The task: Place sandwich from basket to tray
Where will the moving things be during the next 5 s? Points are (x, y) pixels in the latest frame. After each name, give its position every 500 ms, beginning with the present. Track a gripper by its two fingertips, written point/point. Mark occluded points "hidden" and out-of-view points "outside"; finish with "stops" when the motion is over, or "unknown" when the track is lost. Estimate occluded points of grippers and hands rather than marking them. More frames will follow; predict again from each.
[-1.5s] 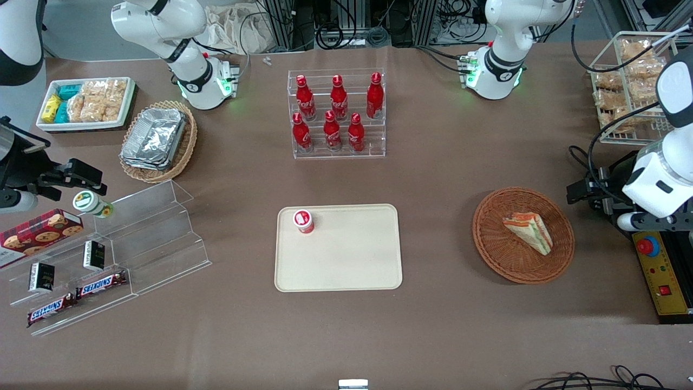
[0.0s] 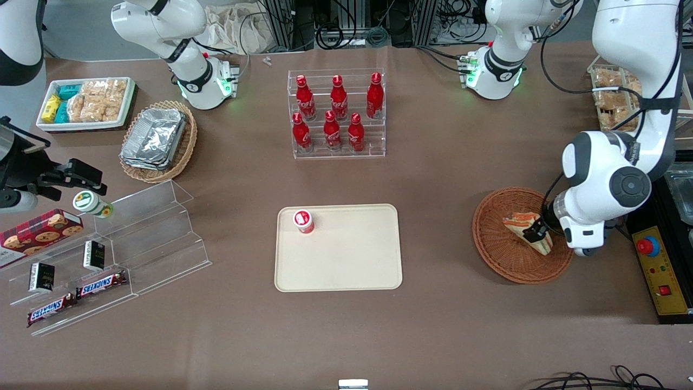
wrapped triangular sandwich: (530, 232) (530, 232) (530, 233) (534, 237) (544, 233) (493, 228) (414, 247) (386, 239) (382, 236) stops
gripper: (528, 235)/(546, 212) (524, 231)/(542, 208) (522, 233)/(536, 216) (528, 235)/(533, 227) (542, 231)/(546, 225) (490, 220)/(496, 216) (402, 236)/(408, 234) (379, 228)/(385, 227) (376, 223)/(387, 223) (372, 227)/(403, 226) (399, 234)/(433, 229)

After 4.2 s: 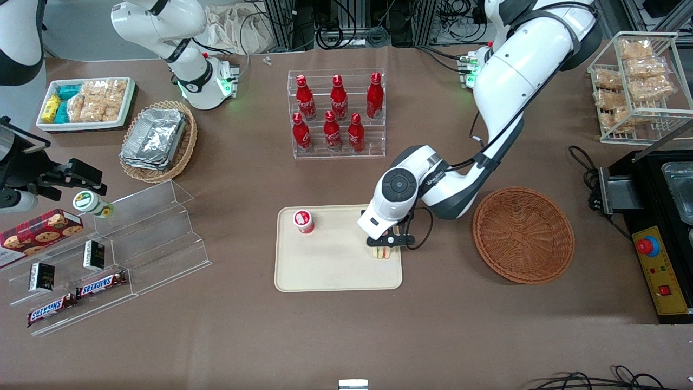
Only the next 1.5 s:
gripper: (374, 224)/(395, 223) (378, 230)/(410, 228) (431, 235)/(467, 226) (504, 216)/(542, 208)

